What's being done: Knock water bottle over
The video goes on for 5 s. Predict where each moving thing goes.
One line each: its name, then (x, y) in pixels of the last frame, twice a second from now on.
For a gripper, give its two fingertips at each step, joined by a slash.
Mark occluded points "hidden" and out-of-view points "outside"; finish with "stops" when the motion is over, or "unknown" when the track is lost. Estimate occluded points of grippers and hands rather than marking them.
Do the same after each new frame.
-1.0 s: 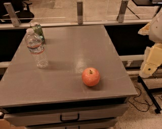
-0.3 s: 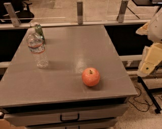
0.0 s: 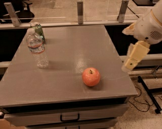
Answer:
clear plastic water bottle: (37, 49) (37, 49) (37, 49) (37, 49) (37, 49) (37, 49) (37, 49) (39, 44) (46, 34) (54, 30) (59, 37)
robot gripper: (124, 70)/(123, 32) (90, 58)/(93, 24) (75, 54)/(78, 19) (64, 55)/(70, 21) (52, 57)/(57, 26) (42, 61)/(47, 32) (33, 61)/(38, 37) (33, 52)/(39, 35) (43, 41)/(47, 25) (52, 36)/(53, 22) (59, 44)/(56, 31)

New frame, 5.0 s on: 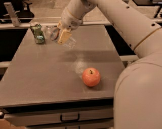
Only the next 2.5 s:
clear plastic water bottle: (59, 37) (58, 43) (58, 49) (59, 54) (62, 56) (62, 56)
robot gripper: (59, 44)/(56, 31) (60, 50)/(53, 35) (61, 57)/(51, 39) (63, 60)/(50, 39) (67, 57)/(52, 30) (77, 47)/(69, 16)

